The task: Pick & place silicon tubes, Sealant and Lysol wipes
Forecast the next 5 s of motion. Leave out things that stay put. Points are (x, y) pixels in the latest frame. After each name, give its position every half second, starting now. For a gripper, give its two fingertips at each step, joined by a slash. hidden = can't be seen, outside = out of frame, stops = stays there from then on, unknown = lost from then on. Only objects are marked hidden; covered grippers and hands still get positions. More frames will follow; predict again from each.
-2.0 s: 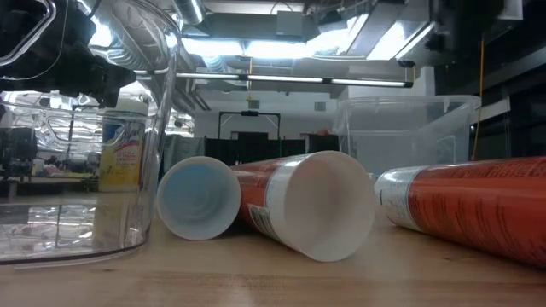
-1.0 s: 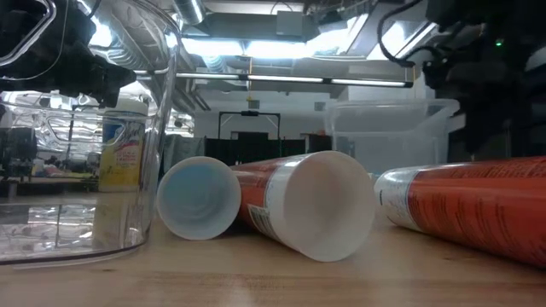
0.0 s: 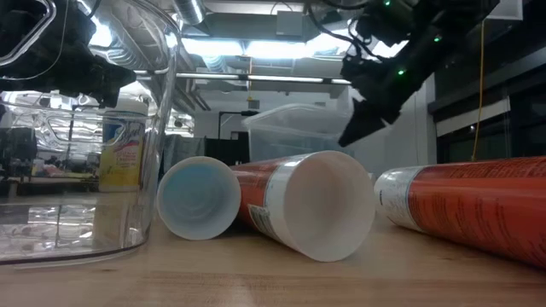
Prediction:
robot's right gripper: (339, 146)/(340, 146) (311, 134)/(311, 134) (309, 125)/(309, 125) (303, 130)/(303, 130) (305, 104)/(307, 106) (320, 65)/(324, 72) (346, 63)/(347, 74) (340, 99)/(345, 107) (323, 128)/(330, 136) (313, 152)/(321, 161) (313, 167)/(320, 174)

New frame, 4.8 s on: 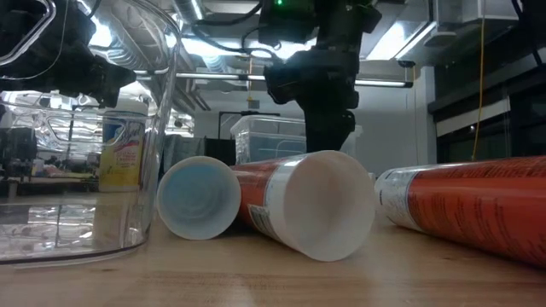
blue silicone tube: (199, 197) (199, 197) (199, 197) (198, 197) (191, 197) (189, 197) (189, 197) (189, 197) (185, 197) stops
orange sealant tube: (294, 202) (296, 202) (296, 202) (298, 202) (310, 200) (312, 200) stops
robot's right gripper: (314, 164)/(321, 172) (308, 166)/(315, 173) (298, 161)/(308, 166) (294, 185)/(304, 187) (288, 202)/(297, 203) (298, 210)/(307, 210) (308, 221)/(316, 216) (306, 220)/(313, 215) (308, 218)/(311, 214) (325, 193)/(326, 189) (322, 150)/(324, 152)

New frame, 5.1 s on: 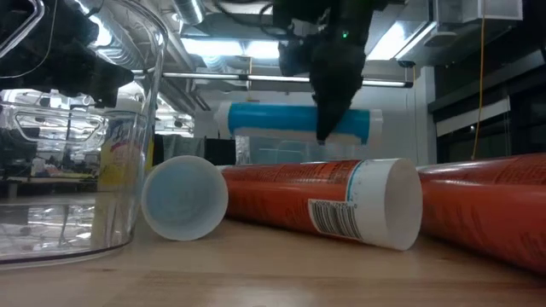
blue silicone tube: (299, 123) (296, 69) (284, 18) (291, 6) (297, 10) (306, 19) (327, 22) (366, 11) (329, 26) (308, 37) (296, 39)
robot's right gripper: (321, 141)/(322, 143) (313, 89)/(315, 94) (287, 41)/(292, 48) outside/(275, 6) outside (291, 6)/(289, 29) (305, 3)/(293, 24) outside outside/(299, 20) (290, 50)/(294, 64) (283, 55)/(290, 64)

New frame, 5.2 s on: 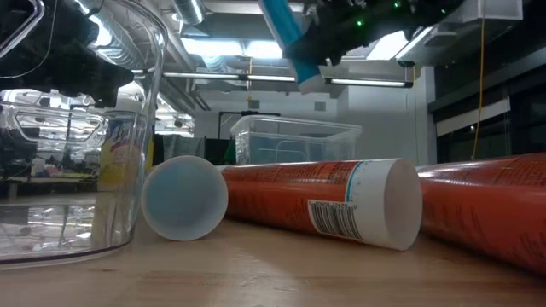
translucent plastic storage bin: (295, 155) (295, 155) (295, 155) (295, 155) (300, 154) (306, 156) stops
blue silicone tube: (290, 38) (288, 70) (288, 93) (294, 109) (305, 130) (311, 139) (299, 164) stops
robot's right gripper: (282, 57)/(287, 63) (298, 96)/(295, 92) (304, 113)/(298, 107) (311, 130)/(305, 125) (323, 145)/(316, 141) (330, 152)/(321, 148) (331, 153)/(323, 148) (320, 133)/(314, 130) (321, 106)/(315, 107) (345, 86)/(338, 90) (371, 90)/(367, 100)

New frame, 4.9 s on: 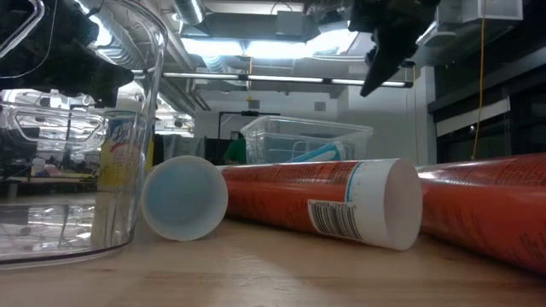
blue silicone tube: (184, 197) (184, 197) (184, 197) (184, 197) (184, 197) (184, 197) (174, 197) (163, 197) (156, 197) (184, 195) (221, 193)
orange sealant tube: (315, 200) (315, 200) (315, 200) (315, 200) (315, 200) (315, 200) (310, 200) (304, 200) (302, 200) (318, 198) (359, 194)
orange sealant tube: (478, 208) (478, 208) (478, 208) (478, 208) (478, 208) (478, 208) (477, 208) (476, 208) (475, 208) (481, 207) (515, 203)
clear acrylic container: (65, 141) (65, 141) (65, 141) (65, 141) (65, 141) (55, 142) (49, 146) (43, 149) (38, 151) (35, 152) (33, 152)
robot's right gripper: (368, 88)/(363, 96) (374, 96)/(374, 113) (358, 63)/(352, 103) (302, 25)/(298, 84) (212, 2)/(216, 81) outside/(161, 72) outside/(82, 35) outside/(85, 57) (87, 90)/(118, 144) (100, 147)/(130, 188) (247, 204)/(250, 215)

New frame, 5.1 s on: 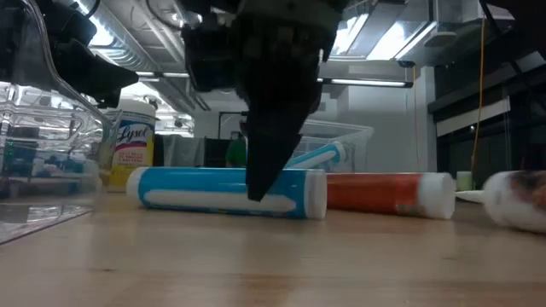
blue silicone tube: (227, 192) (247, 190) (259, 190) (266, 189) (265, 189) (255, 190) (240, 190) (235, 190) (236, 190) (232, 189) (244, 173)
orange sealant tube: (369, 193) (380, 192) (381, 192) (382, 192) (384, 193) (386, 193) (390, 194) (396, 194) (396, 194) (399, 194) (406, 194)
orange sealant tube: (525, 201) (537, 200) hidden hidden (542, 199) (541, 199) (535, 200) (531, 200) (528, 200) (537, 200) (536, 200)
robot's right gripper: (255, 191)/(257, 202) (267, 158)/(271, 154) (277, 150)/(281, 147) (278, 151)/(289, 148) (273, 165)/(287, 163) (264, 163)/(279, 163) (244, 180)/(264, 182) (243, 223)/(263, 221) (246, 224)/(261, 222) (252, 223)/(260, 220) (262, 207)/(267, 206)

